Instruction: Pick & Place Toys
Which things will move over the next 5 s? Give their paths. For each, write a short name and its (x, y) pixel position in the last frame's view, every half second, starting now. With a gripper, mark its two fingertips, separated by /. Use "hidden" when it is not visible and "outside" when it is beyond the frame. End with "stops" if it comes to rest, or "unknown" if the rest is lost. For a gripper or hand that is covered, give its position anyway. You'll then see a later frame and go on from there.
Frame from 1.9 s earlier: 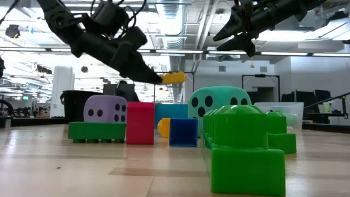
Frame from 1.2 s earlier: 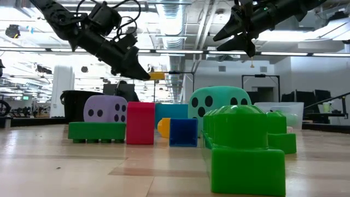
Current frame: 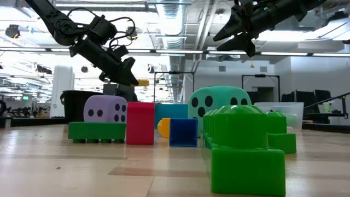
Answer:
flat yellow block: (140, 83) (137, 93) (137, 94) (139, 103) (140, 102) (141, 101) hidden hidden hidden hidden hidden
robot's left gripper: (133, 85)/(137, 84) (127, 97)/(131, 96) (130, 95)/(134, 93) (139, 101)/(143, 100) (138, 100)/(143, 98) (136, 101)/(141, 99) (147, 93)/(151, 89) (161, 81)/(162, 74) (156, 87)/(152, 77) (132, 100)/(122, 85) (118, 103)/(110, 87)
robot's right gripper: (213, 41)/(216, 50) (213, 41)/(216, 50) (213, 41)/(216, 50) (213, 38)/(216, 48) (216, 42)/(219, 52) (216, 42)/(219, 52) (216, 42)/(219, 52) (216, 44)/(219, 53) stops

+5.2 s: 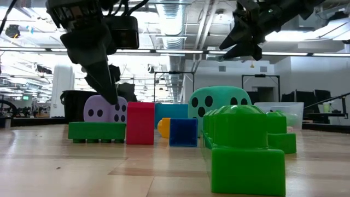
dark green long block: (97, 132) (97, 132) (97, 132) (97, 132) (97, 129) (97, 123) (98, 116) (135, 80) (145, 61) (138, 68) hidden
red block: (141, 123) (141, 123) (141, 123) (141, 123) (141, 123) (141, 123) (141, 123) (148, 124) stops
robot's left gripper: (115, 103)/(109, 88) (103, 105)/(96, 90) (103, 118)/(97, 109) (96, 119)/(86, 110) (97, 132)/(88, 125) (92, 140)/(84, 137) (91, 135)/(85, 131) (129, 88)/(131, 81) (141, 67)/(146, 62) (134, 72)/(140, 70) (139, 86)/(144, 84)
robot's right gripper: (220, 50)/(223, 58) (220, 51)/(223, 58) (226, 60)/(229, 66) (225, 74)/(228, 80) (227, 80)/(229, 87) (227, 80)/(229, 87) (228, 80)/(229, 87) (227, 80)/(229, 87) (210, 60)/(212, 69) (199, 34)/(199, 46) (192, 32)/(195, 44)

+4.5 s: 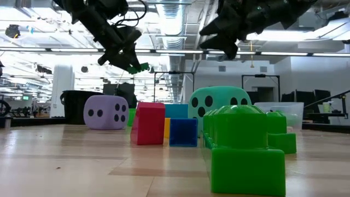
robot's left gripper: (134, 72)/(140, 70) (139, 86)/(144, 84) (144, 103)/(149, 101) (143, 103)/(149, 100) (161, 96)/(165, 88) (175, 76)/(175, 62) (167, 71)/(161, 56) (150, 73)/(124, 55) (155, 76)/(125, 62) (158, 114)/(122, 108) (163, 127)/(129, 124)
robot's right gripper: (199, 34)/(199, 46) (192, 32)/(195, 44) (193, 34)/(196, 46) (193, 36)/(196, 48) (194, 37)/(197, 48) (196, 39)/(199, 51) (201, 12)/(202, 24) outside outside stops

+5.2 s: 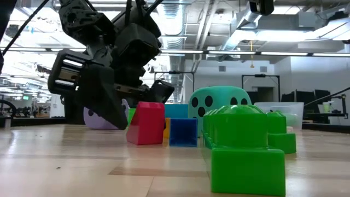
red block: (147, 124) (141, 125) (149, 98) (149, 78) (147, 60) (139, 70) (143, 97) hidden hidden hidden hidden
robot's left gripper: (161, 129)/(124, 126) (151, 129)/(128, 128) (153, 117)/(137, 115) (166, 42)/(160, 38) (150, 55)/(150, 55) (141, 71)/(143, 71) (144, 97)/(146, 98) (140, 98)/(146, 99) (159, 62)/(157, 52) (160, 48)/(142, 29) (177, 88)/(156, 77)
robot's right gripper: outside outside outside/(218, 2) outside/(219, 6) outside/(218, 7) outside/(217, 9) outside/(217, 9) outside/(218, 10) outside/(218, 8) stops

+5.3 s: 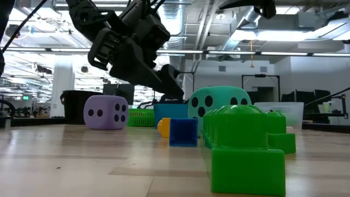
chunky yellow block: (172, 127) (172, 127) (172, 127) (172, 127) (171, 127) (170, 127) (170, 127) (171, 127) (172, 127) (176, 91) (178, 57)
robot's left gripper: (181, 95)/(160, 86) (182, 104)/(162, 101) (183, 106)/(162, 104) (177, 116)/(158, 116) (169, 123)/(149, 123) (177, 116)/(160, 113) (176, 134)/(161, 133) (179, 131)/(169, 129) (179, 129)/(173, 127) (181, 101)/(176, 98) (179, 56)/(178, 51)
robot's right gripper: outside/(219, 8) outside/(221, 11) outside/(222, 13) outside/(222, 13) outside/(222, 13) outside/(222, 13) outside/(222, 13) outside/(222, 13) outside/(222, 14) outside/(221, 13) outside

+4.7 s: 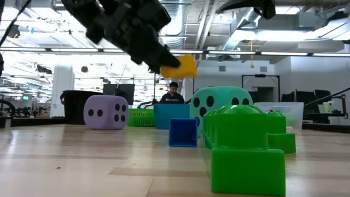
chunky yellow block: (179, 67) (178, 50) (180, 46) (182, 35) (187, 17) (187, 2) (187, 3) (188, 1) (190, 2) (193, 5) (199, 12)
robot's left gripper: (183, 71)/(179, 66) (180, 54)/(181, 49) (179, 53)/(183, 47) (181, 41)/(184, 35) (190, 13)/(190, 2) (189, 8)/outside (189, 5)/outside (191, 2)/outside (192, 2)/outside (193, 6)/outside (183, 31)/(185, 12)
robot's right gripper: outside/(221, 8) outside outside/(271, 9) outside/(268, 9) (234, 13)/(237, 17) outside outside outside outside outside (204, 11)/(204, 11)

